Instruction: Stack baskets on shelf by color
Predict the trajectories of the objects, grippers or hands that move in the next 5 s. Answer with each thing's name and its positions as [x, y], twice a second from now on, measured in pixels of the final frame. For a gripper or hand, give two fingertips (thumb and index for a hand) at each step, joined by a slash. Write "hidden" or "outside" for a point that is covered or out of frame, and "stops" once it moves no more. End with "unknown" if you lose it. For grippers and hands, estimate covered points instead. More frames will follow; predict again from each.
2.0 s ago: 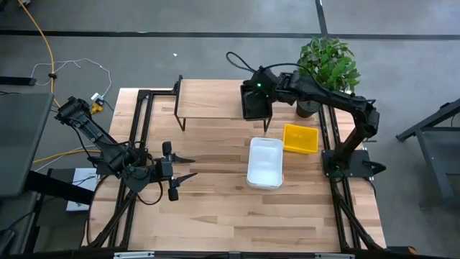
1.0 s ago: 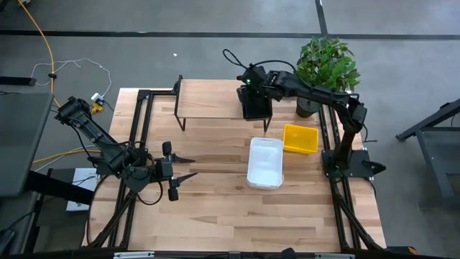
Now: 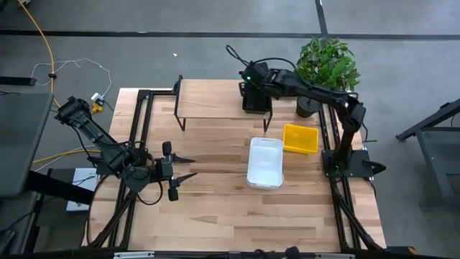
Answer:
yellow basket: [300, 139] [300, 139] [300, 139] [300, 139] [300, 139] [300, 139] [300, 138] [301, 137] [303, 135] [271, 131] [227, 115]
robot's right gripper: [257, 84]/[257, 84] [273, 114]/[273, 114] [291, 142]/[292, 141] [300, 155]/[306, 148] [300, 152]/[305, 145] [297, 152]/[302, 145] [300, 153]/[305, 146] [302, 148]/[303, 148] [302, 149]/[303, 148] [273, 152]/[273, 152] [230, 128]/[230, 128]

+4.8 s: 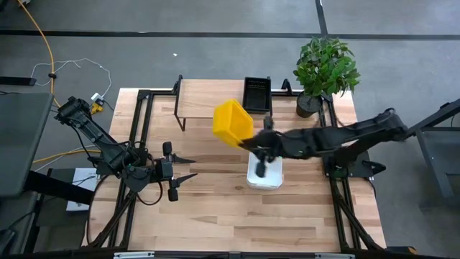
yellow basket: [233, 123] [219, 103] [224, 96] [221, 99] [220, 103] [221, 104] [221, 104] [222, 103] [224, 97] [228, 91] [231, 87]
robot's left gripper: [196, 162]/[198, 173] [196, 162]/[198, 172] [196, 162]/[198, 172] [196, 162]/[198, 172] [196, 162]/[198, 172] [195, 161]/[197, 171] [201, 136]/[206, 143] [207, 117]/[208, 117] [209, 101]/[209, 101] [209, 89]/[209, 89] [210, 80]/[210, 80]
robot's right gripper: [239, 143]/[239, 143] [220, 120]/[220, 120] [222, 115]/[222, 114] [221, 116]/[221, 115] [217, 116]/[221, 109] [225, 112]/[228, 104] [260, 113]/[260, 112] [272, 120]/[272, 119] [271, 123]/[271, 123] stops

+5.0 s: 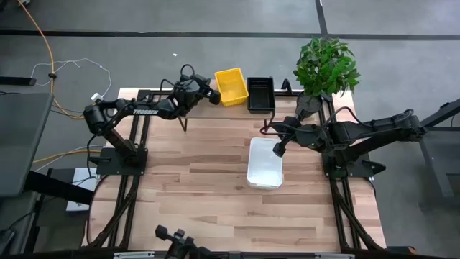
robot's left gripper: [210, 80]/[210, 80] [210, 69]/[210, 69] [211, 83]/[211, 83] [212, 108]/[212, 108] [208, 110]/[208, 110] stops
robot's right gripper: [269, 124]/[269, 124] [263, 116]/[263, 116] [250, 87]/[250, 87] [242, 94]/[242, 94] [244, 93]/[244, 93] [245, 93]/[245, 93] [247, 96]/[247, 96] [247, 99]/[247, 99] stops

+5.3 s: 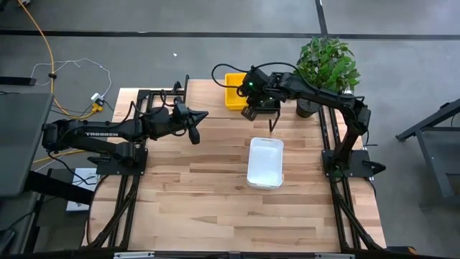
white basket: [265, 163] [265, 163] [265, 163] [265, 163] [265, 163] [265, 163] [265, 163] [266, 163] [269, 171] [247, 177] [212, 137]
robot's left gripper: [208, 113]/[208, 113] [208, 113]/[208, 113] [208, 115]/[208, 115] [208, 115]/[208, 115] [208, 114]/[208, 114] [210, 118]/[210, 118] [211, 121]/[211, 121] [211, 122]/[211, 122] [211, 122]/[211, 122] [211, 131]/[211, 131] [185, 129]/[185, 130]
robot's right gripper: [247, 103]/[247, 103] [248, 102]/[248, 102] [252, 120]/[252, 120] [271, 140]/[271, 138] [268, 146]/[270, 137] [265, 149]/[267, 139] [266, 148]/[268, 138] [271, 152]/[272, 142] [273, 151]/[273, 151] [246, 157]/[246, 157] [217, 112]/[217, 112]

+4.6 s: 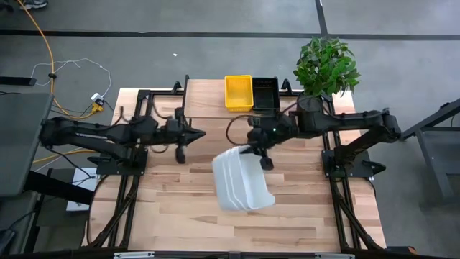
white basket: [242, 178] [205, 127] [208, 99] [205, 97] stops
human hand: outside outside outside [237, 257]/[238, 245] [236, 254]/[238, 239] [244, 254]/[247, 238] outside outside outside outside outside
robot's left gripper: [207, 133]/[207, 133] [181, 129]/[181, 129] [178, 132]/[178, 132] [180, 133]/[180, 133] [180, 131]/[180, 131] [180, 132]/[180, 132] [181, 132]/[181, 132] [184, 135]/[184, 135] [201, 138]/[201, 138] [213, 131]/[213, 131] [209, 122]/[209, 122]
robot's right gripper: [241, 153]/[241, 153] [214, 100]/[214, 100] [218, 80]/[218, 80] [216, 82]/[216, 81] [214, 78]/[215, 75] [215, 62]/[219, 54] [231, 89]/[231, 87] [248, 114]/[248, 114] [256, 133]/[256, 133] [257, 142]/[257, 142] [257, 146]/[257, 146]

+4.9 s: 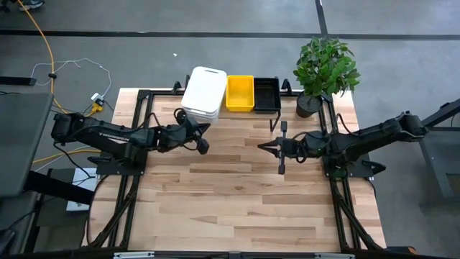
white basket: [204, 95] [205, 94] [206, 92] [209, 89] stops
robot's left gripper: [210, 125]/[210, 125] [214, 122]/[214, 122] [218, 119]/[218, 119] [223, 118]/[223, 118] [227, 129]/[227, 129] [205, 147]/[205, 147] [189, 148]/[189, 148] stops
robot's right gripper: [257, 146]/[257, 146] [257, 146]/[257, 146] [257, 146]/[257, 146] [257, 146]/[257, 146] [257, 146]/[257, 146] [257, 147]/[257, 147] [257, 147]/[257, 147] [261, 147]/[261, 147] [282, 143]/[282, 143] [287, 146]/[287, 146] [284, 149]/[284, 149]

